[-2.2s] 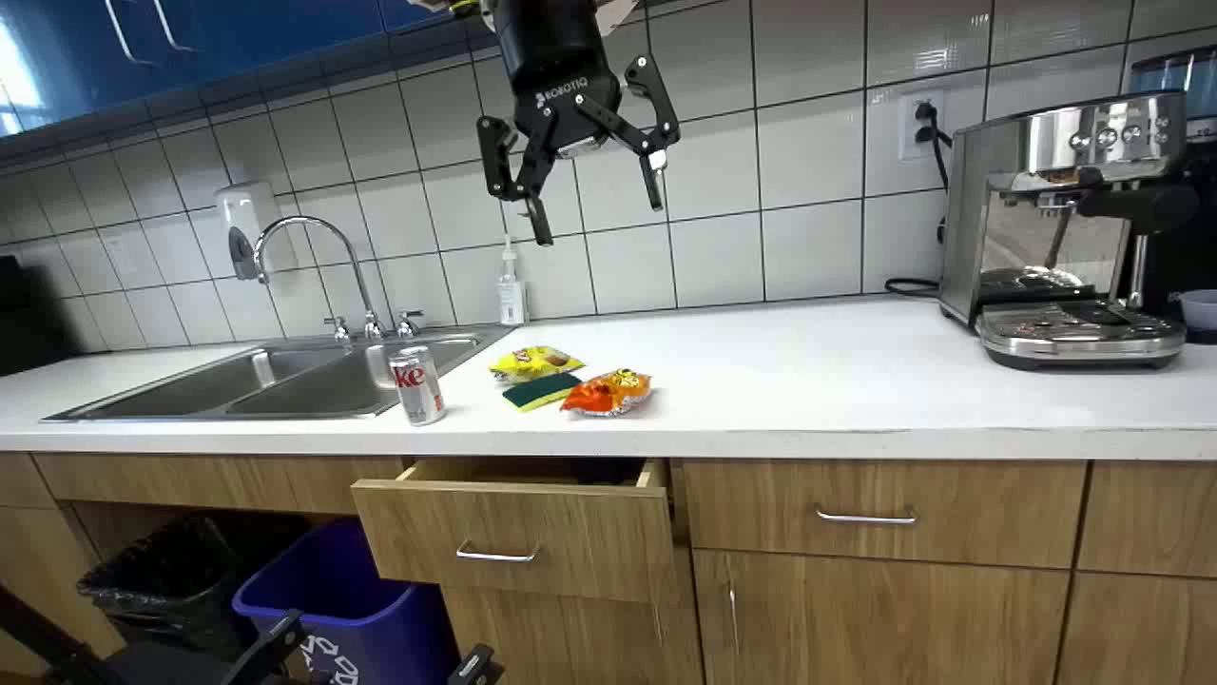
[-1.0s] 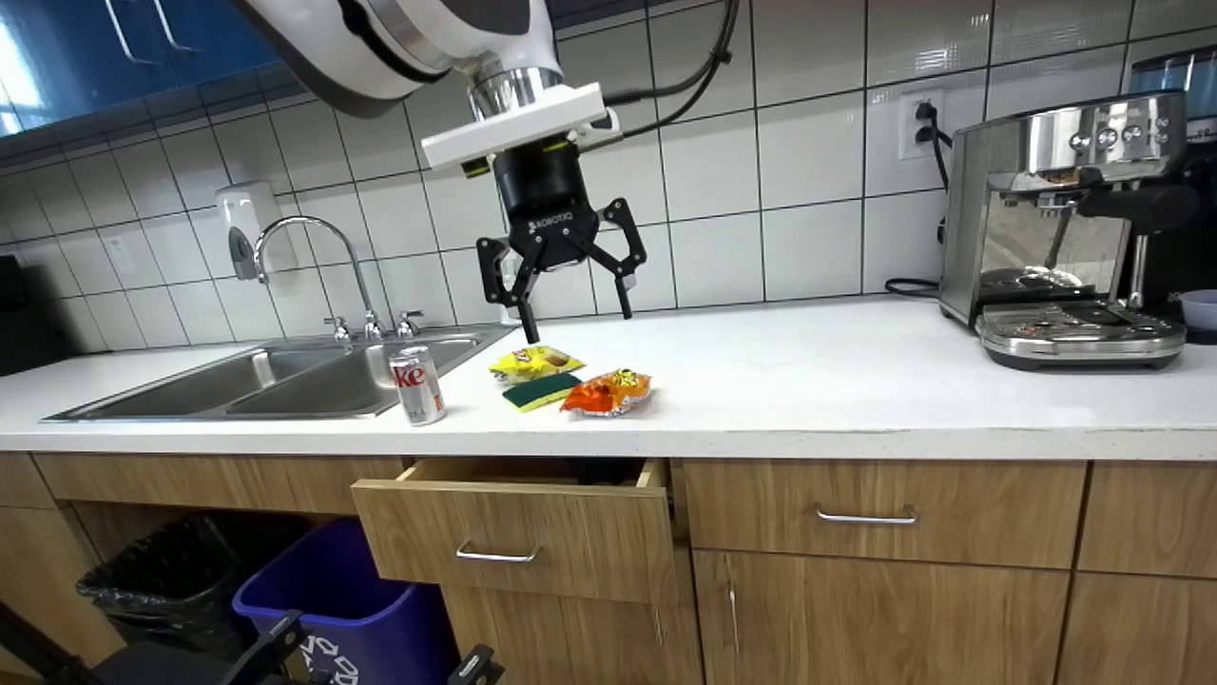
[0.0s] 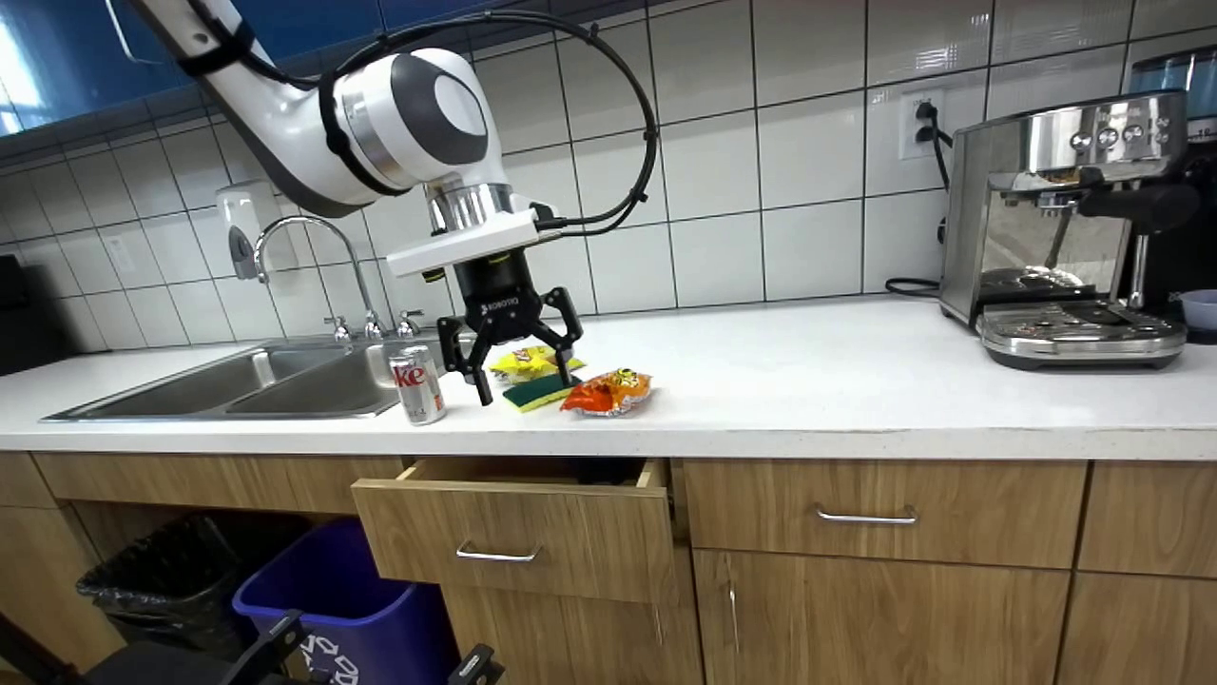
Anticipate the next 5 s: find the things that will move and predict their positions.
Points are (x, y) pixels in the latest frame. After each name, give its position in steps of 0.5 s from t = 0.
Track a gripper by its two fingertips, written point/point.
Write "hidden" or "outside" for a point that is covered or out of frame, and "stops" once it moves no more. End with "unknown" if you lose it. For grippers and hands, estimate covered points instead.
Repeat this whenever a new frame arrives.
gripper: (566, 385)/(492, 404) (566, 385)/(492, 404) (555, 405)/(482, 418) (538, 428)/(470, 434) (531, 446)/(467, 451) (528, 461)/(465, 467) (524, 474)/(462, 480) (532, 474)/(470, 480) (542, 482)/(480, 486) stops

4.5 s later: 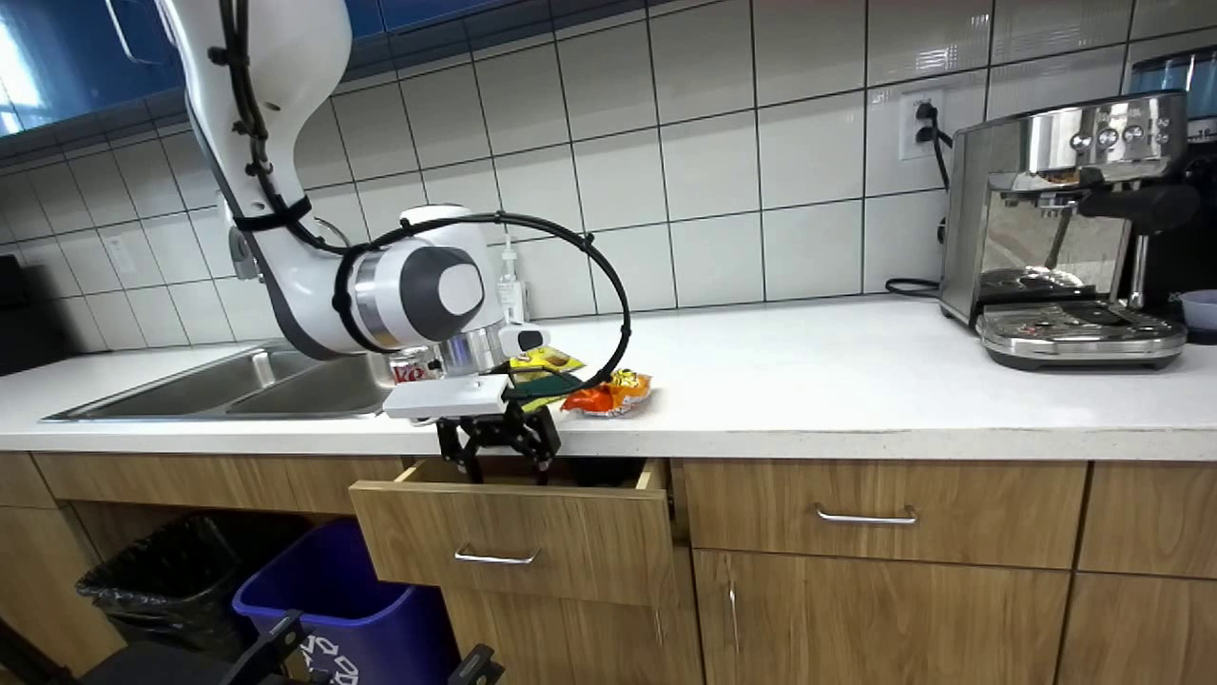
wooden drawer: (517, 523) (515, 527) (507, 538) (498, 549) (490, 560) stops
black bowl: (603, 466) (601, 468) (593, 476) (585, 484) (578, 491) stops
gripper: (541, 485)/(479, 489) (539, 490)/(477, 493) (530, 503)/(467, 504) (514, 526)/(448, 525) (497, 545)/(429, 543) (494, 545)/(426, 541) (483, 509)/(416, 505) (499, 456)/(437, 452) (539, 417)/(484, 410) (567, 394)/(524, 377) (595, 382)/(558, 359)

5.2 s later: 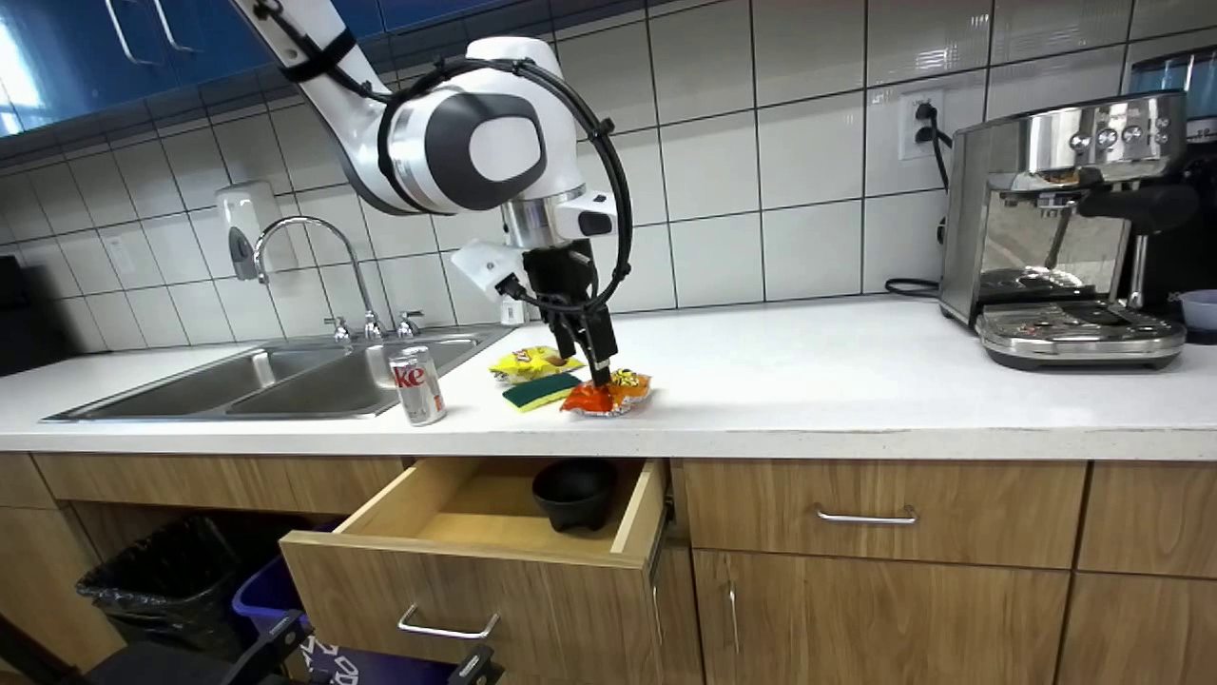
orange snack bag: (608, 392) (608, 392) (608, 392) (608, 392) (608, 392) (610, 395) (612, 396) (614, 396) (611, 396) (593, 401) (572, 410)
gripper: (604, 383)/(569, 359) (616, 396)/(583, 369) (621, 402)/(589, 374) (624, 401)/(592, 374) (636, 401)/(604, 373) (641, 409)/(609, 381) (635, 406)/(619, 392) (629, 398)/(629, 397) (627, 395)/(626, 395) (607, 393)/(607, 392) (589, 399)/(589, 399)

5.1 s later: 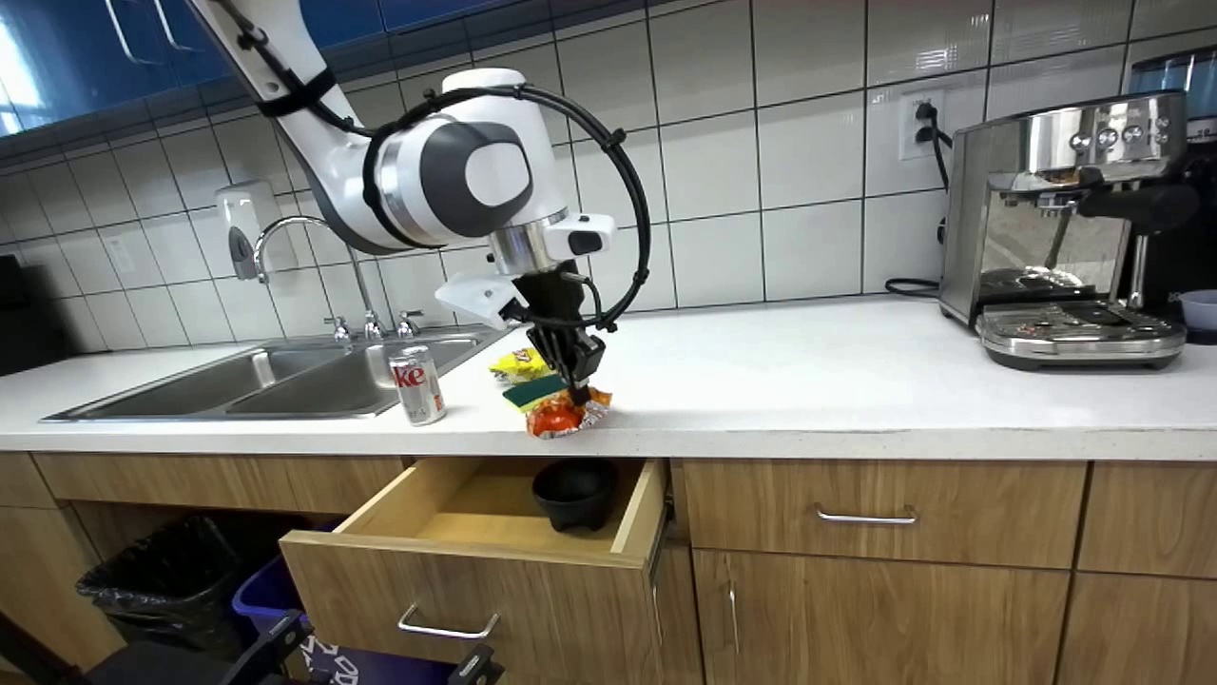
orange snack bag: (567, 413) (537, 434) (515, 462) (516, 489) (524, 512) (543, 513) (560, 515) (563, 523) (563, 540) (568, 548) (571, 554)
gripper: (583, 402)/(583, 402) (554, 420)/(554, 420) (529, 445)/(528, 445) (531, 467)/(531, 467) (535, 495)/(535, 495) (547, 501)/(547, 501) (574, 496)/(573, 495) (576, 503)/(575, 503) (577, 506)/(567, 499) (587, 500)/(555, 478) (578, 473)/(537, 450)

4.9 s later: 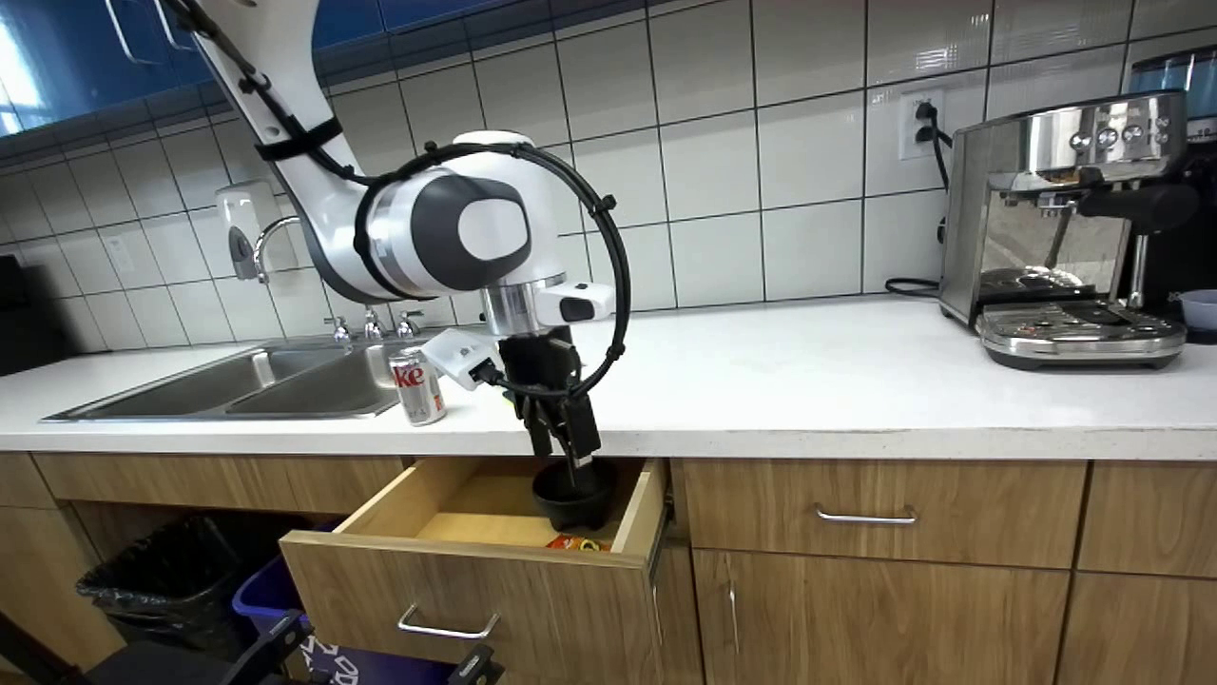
gripper: (584, 483)/(544, 459) (560, 446)/(516, 427) (541, 417)/(496, 404) (539, 378)/(493, 370) (551, 371)/(504, 365) (551, 370)/(504, 365) (551, 370)/(504, 365) (553, 361)/(507, 356) (560, 332)/(512, 329) stops

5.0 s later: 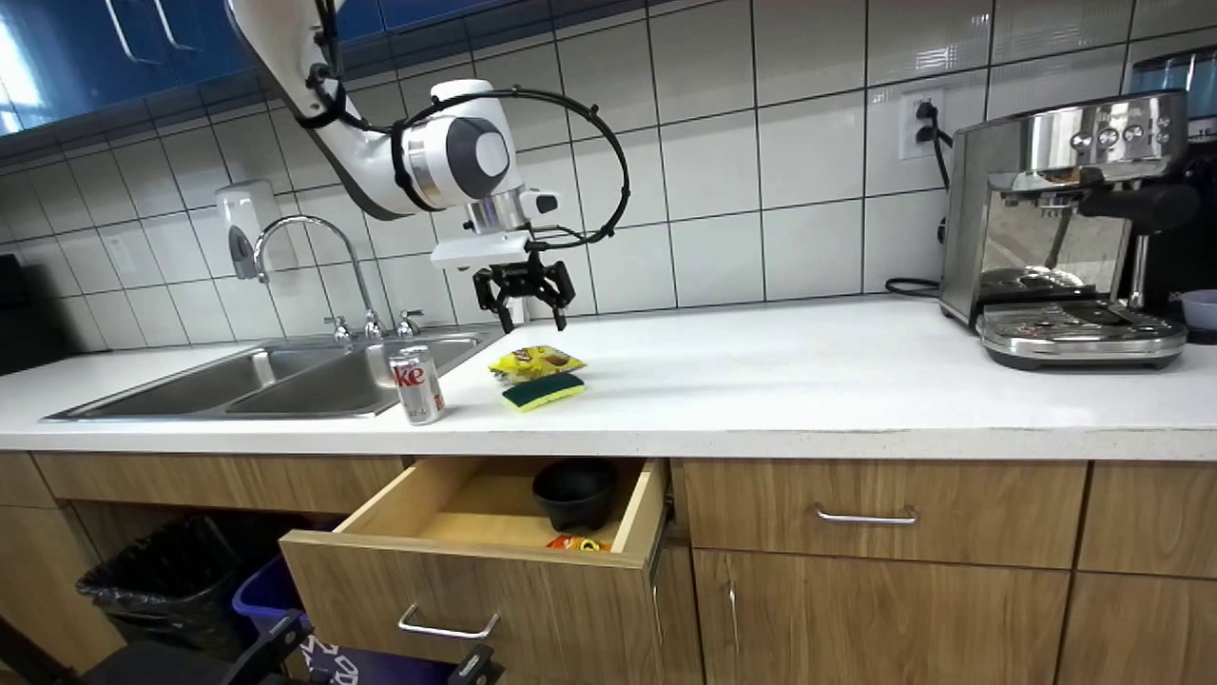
yellow snack bag: (534, 363) (534, 363) (534, 363) (534, 363) (534, 363) (538, 363) (540, 363) (540, 354) (539, 337) (537, 318) (532, 307)
gripper: (562, 329)/(512, 334) (559, 332)/(511, 341) (557, 339)/(510, 348) (559, 344)/(512, 353) (555, 350)/(522, 356) (546, 357)/(540, 358) (545, 357)/(544, 357) (545, 351)/(545, 352) (544, 328)/(544, 328) (543, 309)/(542, 309) (540, 300)/(539, 300)

